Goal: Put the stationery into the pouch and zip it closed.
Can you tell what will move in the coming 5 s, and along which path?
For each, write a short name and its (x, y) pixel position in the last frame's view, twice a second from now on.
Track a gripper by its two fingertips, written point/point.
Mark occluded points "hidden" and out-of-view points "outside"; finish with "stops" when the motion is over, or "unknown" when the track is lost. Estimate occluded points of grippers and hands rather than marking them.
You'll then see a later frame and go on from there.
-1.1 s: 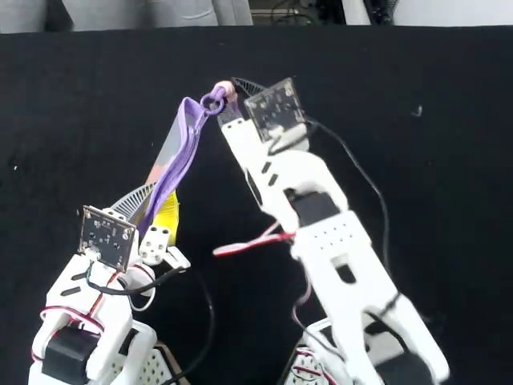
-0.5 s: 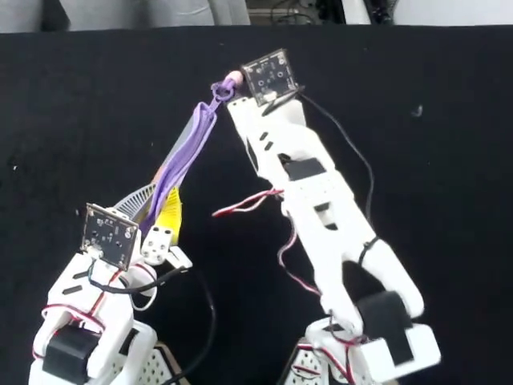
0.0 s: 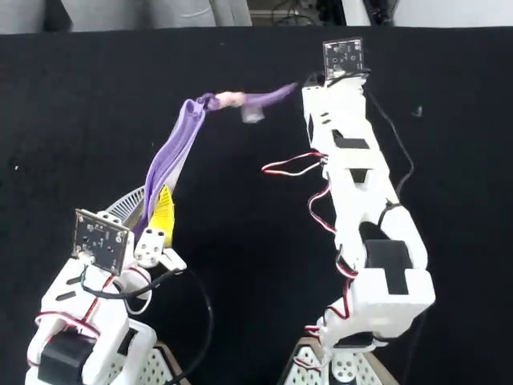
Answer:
clear pouch with purple trim: (169, 166) (169, 166) (177, 167) (210, 184) (229, 193) (234, 197) stops
left gripper: (149, 184)/(165, 185) (149, 184)/(165, 185) (161, 179)/(185, 184) (159, 174)/(209, 185) (141, 160)/(203, 171) (119, 158)/(180, 162) (97, 171)/(137, 167) (77, 183)/(84, 183) (79, 203)/(85, 203) (98, 222)/(104, 222) (110, 240)/(115, 240)
right gripper: (312, 76)/(319, 73) (315, 68)/(321, 66) (323, 76)/(329, 75) (322, 79)/(329, 77) (322, 79)/(329, 77) (322, 79)/(329, 77) (327, 77)/(333, 76) (346, 72)/(354, 71) (366, 92)/(374, 92) (357, 132)/(365, 132) (341, 178)/(348, 178)

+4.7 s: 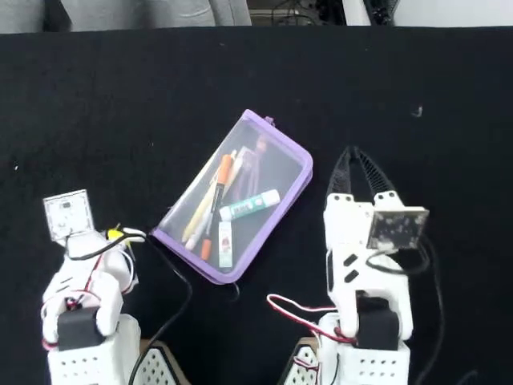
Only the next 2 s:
left gripper: (107, 230)/(112, 229) (112, 247)/(117, 246) (115, 257)/(120, 257) stops
right gripper: (349, 147)/(356, 147) (337, 199)/(343, 199) (328, 240)/(335, 240) (327, 253)/(333, 253) (327, 253)/(333, 253)

